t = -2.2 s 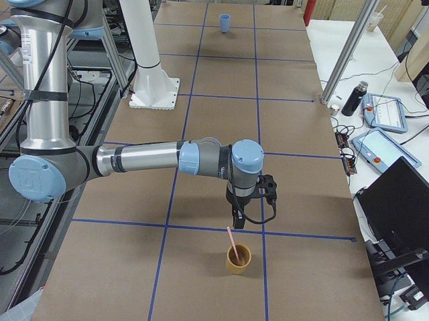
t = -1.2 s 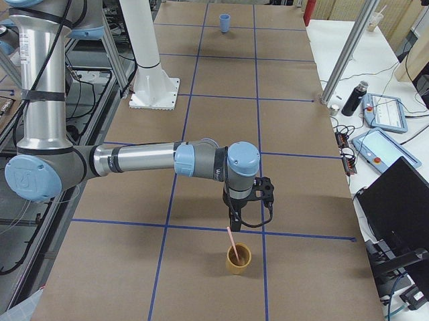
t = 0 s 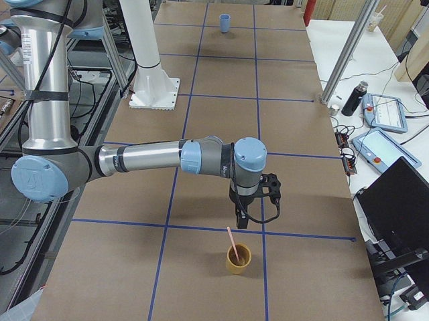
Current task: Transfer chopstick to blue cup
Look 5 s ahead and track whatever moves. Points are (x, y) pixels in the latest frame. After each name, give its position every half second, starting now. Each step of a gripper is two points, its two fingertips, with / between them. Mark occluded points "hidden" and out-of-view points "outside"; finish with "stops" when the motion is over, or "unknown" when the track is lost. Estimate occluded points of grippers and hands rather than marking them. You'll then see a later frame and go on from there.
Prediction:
blue cup: (225, 23) (225, 23) (225, 23) (225, 23) (225, 23) (225, 23) (234, 23) (252, 24) (258, 43) (258, 64) (252, 81)
robot's left gripper: outside outside/(234, 3) (226, 6)/(227, 11) (224, 11)/(224, 15) (224, 14)/(224, 19) (224, 19)/(224, 21) (227, 19)/(227, 19) (249, 19)/(249, 19) (262, 34)/(262, 34) (256, 62)/(256, 62) (250, 76)/(250, 77)

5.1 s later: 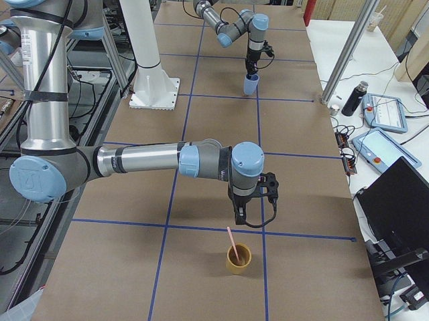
robot's left gripper: (249, 78)/(250, 78) (248, 82)/(248, 82) (247, 78)/(250, 83) (253, 61)/(258, 68) (256, 51)/(261, 58) (259, 40)/(263, 47) (258, 30)/(261, 37) (256, 27)/(259, 34) (255, 26)/(258, 32) (255, 23)/(258, 29) (255, 22)/(258, 28)
robot's right gripper: (237, 195)/(238, 219) (236, 196)/(238, 220) (237, 195)/(239, 220) (236, 200)/(237, 224) (242, 215)/(235, 240) (247, 220)/(232, 241) (246, 222)/(228, 240) (246, 221)/(227, 238) (243, 223)/(224, 239) (237, 228)/(229, 235) (232, 231)/(231, 232)

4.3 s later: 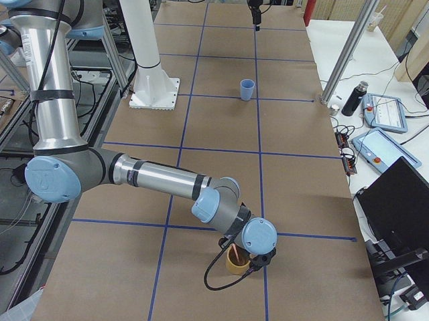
pink chopstick: (235, 247) (237, 247) (240, 246) (243, 245) (253, 202) (263, 158) (257, 126) (251, 93) (245, 61) (243, 68) (243, 74)
yellow-brown cup: (238, 259) (242, 258) (245, 257) (249, 257) stops
robot's left gripper: (255, 24)/(258, 30) (255, 23)/(258, 29) (255, 22)/(258, 28) (255, 22)/(258, 27) (255, 21)/(258, 27) (258, 12)/(261, 17) (258, 5)/(261, 10) outside/(257, 6) (256, 0)/(257, 7) (257, 2)/(258, 9) (257, 4)/(258, 11)
robot's right gripper: (240, 225)/(226, 237) (234, 230)/(231, 232) (232, 231)/(230, 233) (234, 227)/(232, 228) (228, 191)/(226, 192) (248, 138)/(247, 139) (265, 73)/(264, 75) (246, 48)/(245, 50) (233, 49)/(233, 51) (233, 56)/(233, 57) (233, 61)/(232, 62)

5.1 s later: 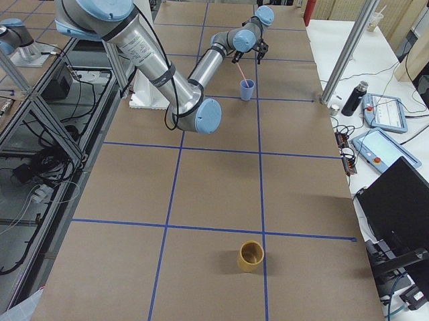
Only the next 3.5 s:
robot's left gripper: (257, 4)/(258, 11) (257, 4)/(258, 11) (257, 4)/(258, 11) (258, 1)/(259, 8) outside outside outside outside
robot's right gripper: (233, 62)/(233, 64) (234, 67)/(233, 71) (244, 66)/(239, 77) (264, 93)/(263, 108) (268, 154)/(274, 172) (242, 204)/(249, 227) (233, 218)/(239, 242) (235, 217)/(240, 242)

